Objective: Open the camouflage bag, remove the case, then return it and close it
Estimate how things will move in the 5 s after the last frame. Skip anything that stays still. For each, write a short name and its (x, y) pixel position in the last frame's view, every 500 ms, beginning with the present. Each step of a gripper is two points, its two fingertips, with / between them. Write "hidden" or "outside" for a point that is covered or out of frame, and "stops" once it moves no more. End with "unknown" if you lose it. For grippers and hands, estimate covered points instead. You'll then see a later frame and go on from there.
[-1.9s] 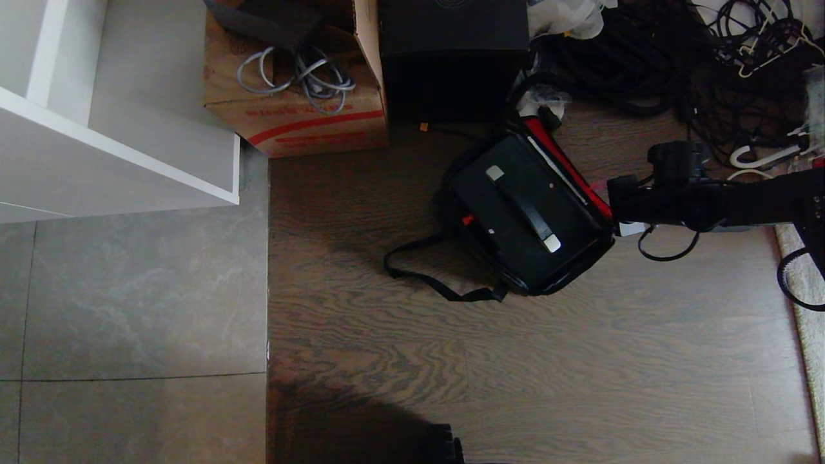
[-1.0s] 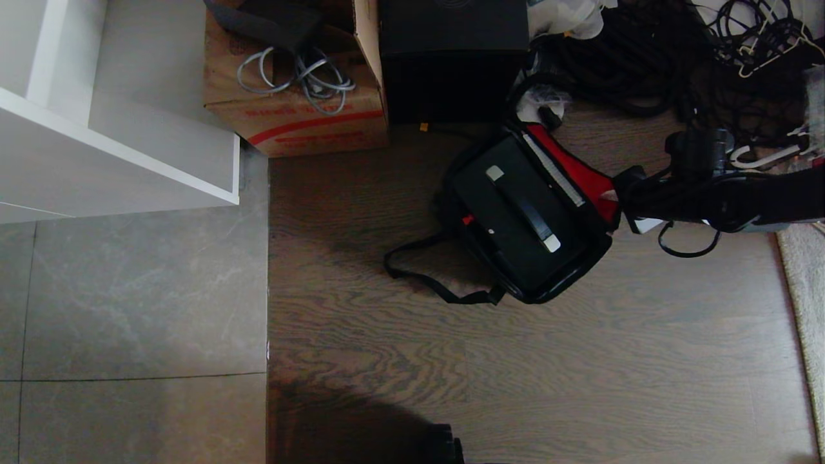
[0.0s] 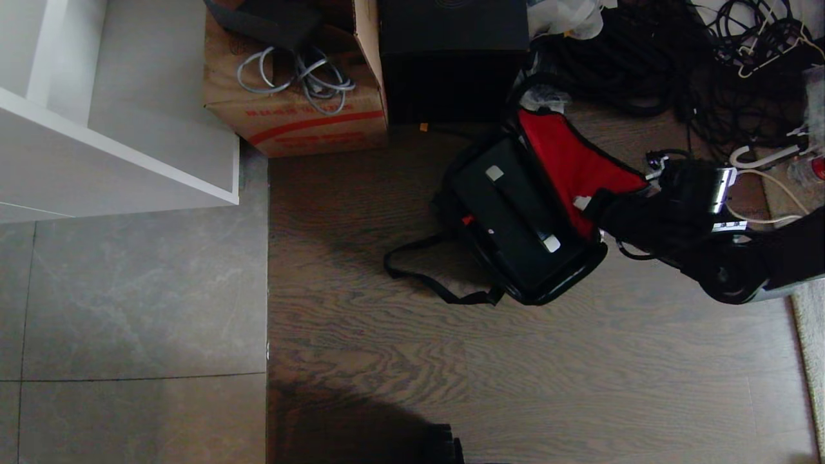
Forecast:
camouflage bag: (536, 205) (537, 201) (537, 200) (540, 199) (534, 196) (518, 206) stops
robot's right gripper: (575, 193)/(577, 194) (565, 204)/(567, 204) (556, 214)/(565, 214) (547, 198)/(577, 198) (523, 209)/(559, 208) (520, 243)/(558, 242) (525, 250)/(563, 249) (530, 264)/(570, 267) (524, 255)/(564, 263) (521, 253)/(560, 262) (522, 263)/(562, 275)

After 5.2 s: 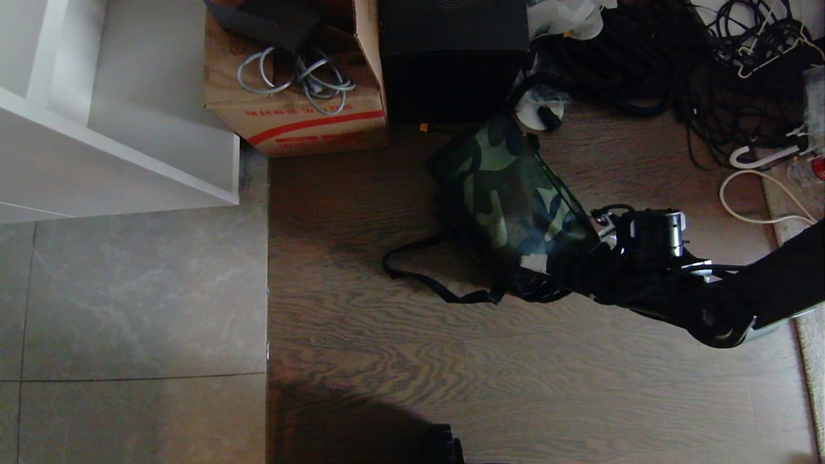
robot's right gripper: (522, 252)/(561, 265) (522, 230)/(558, 246) (534, 236)/(554, 245) (546, 242)/(547, 242) (565, 268)/(566, 268) (568, 274)/(569, 274) (560, 284)/(585, 283) (568, 295)/(593, 296) (639, 354)/(640, 354) (745, 431)/(746, 430) outside

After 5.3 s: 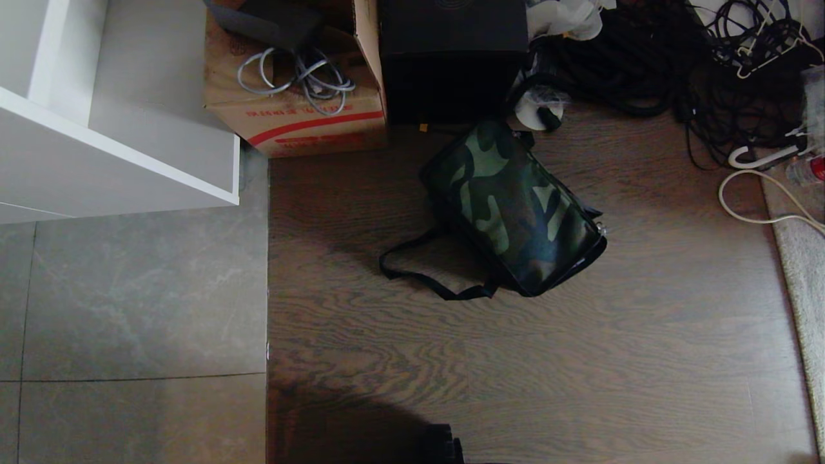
camouflage bag: (513, 208) (513, 208) (513, 208) (513, 208) (513, 208) (513, 208) (513, 208) (513, 208) (513, 208) (511, 212) (504, 228)

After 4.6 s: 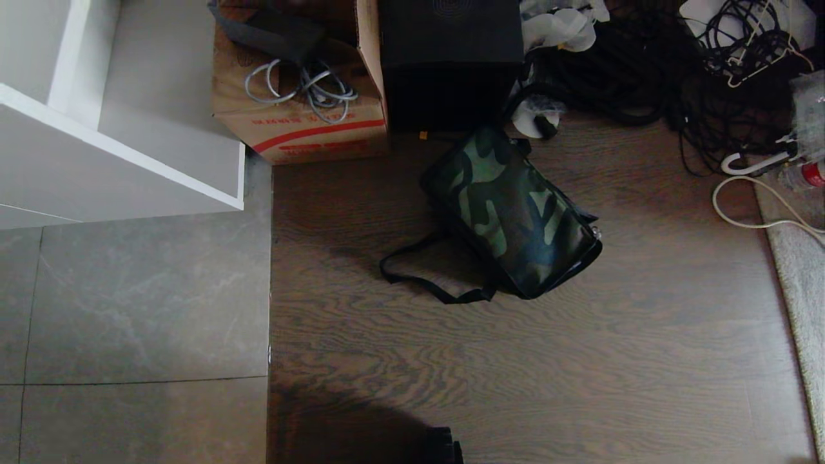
camouflage bag: (511, 213) (503, 232) (497, 252) (492, 271) (489, 290) (486, 309) (484, 330) (482, 350) (482, 369) (482, 383) (482, 383)

